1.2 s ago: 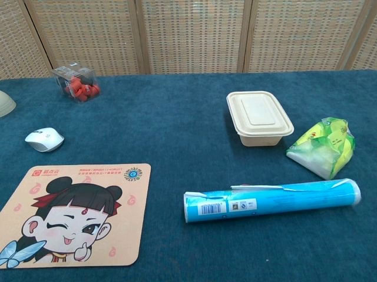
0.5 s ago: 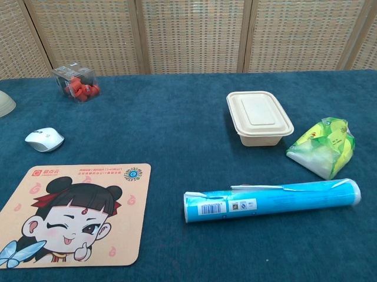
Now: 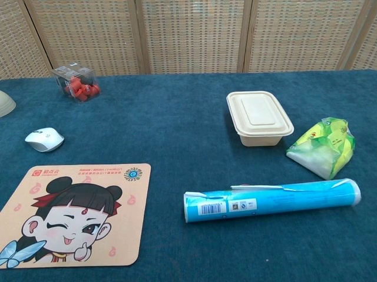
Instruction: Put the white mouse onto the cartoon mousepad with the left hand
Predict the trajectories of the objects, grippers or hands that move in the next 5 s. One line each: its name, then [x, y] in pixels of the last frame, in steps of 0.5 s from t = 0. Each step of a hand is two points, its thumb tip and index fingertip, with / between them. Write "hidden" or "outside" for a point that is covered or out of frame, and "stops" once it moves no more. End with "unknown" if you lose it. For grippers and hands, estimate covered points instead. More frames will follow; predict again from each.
white computer mouse: [45, 140] [45, 140] [45, 140] [45, 140] [45, 140] [45, 140] [45, 140] [45, 139] [49, 135] [72, 151] [90, 178]
left robot hand: outside outside [0, 118]/[5, 79] [4, 137]/[31, 106] [14, 142]/[44, 115] [24, 144]/[53, 121] [32, 147]/[58, 128] [35, 148]/[57, 131] [39, 144]/[61, 127] [59, 161]/[87, 144] [73, 188]/[107, 171]

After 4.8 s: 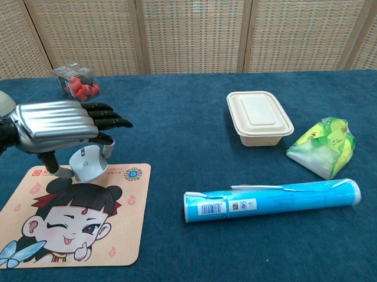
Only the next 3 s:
white computer mouse: [88, 164] [94, 200] [72, 199] [73, 205] stops
left robot hand: [72, 175]/[104, 157] [75, 207]/[112, 192] [53, 206]/[91, 190] [52, 211]/[98, 194] [51, 211]/[113, 188] [39, 200]/[109, 164] [13, 171]/[78, 116]

